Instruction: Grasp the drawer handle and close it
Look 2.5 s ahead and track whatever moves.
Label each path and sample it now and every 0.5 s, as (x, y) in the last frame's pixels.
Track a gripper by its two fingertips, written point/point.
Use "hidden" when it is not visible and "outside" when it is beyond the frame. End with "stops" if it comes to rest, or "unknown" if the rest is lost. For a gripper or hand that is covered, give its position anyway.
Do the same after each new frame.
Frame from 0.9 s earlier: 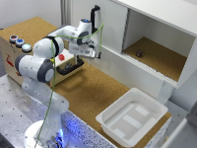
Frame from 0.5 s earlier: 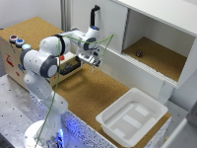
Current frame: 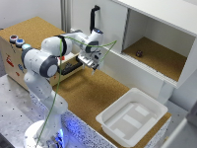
gripper: (94, 70)/(86, 64) (92, 72)/(84, 67) (92, 73)/(84, 69) (89, 73)/(86, 71) (82, 69)/(82, 69) (74, 64)/(74, 64)

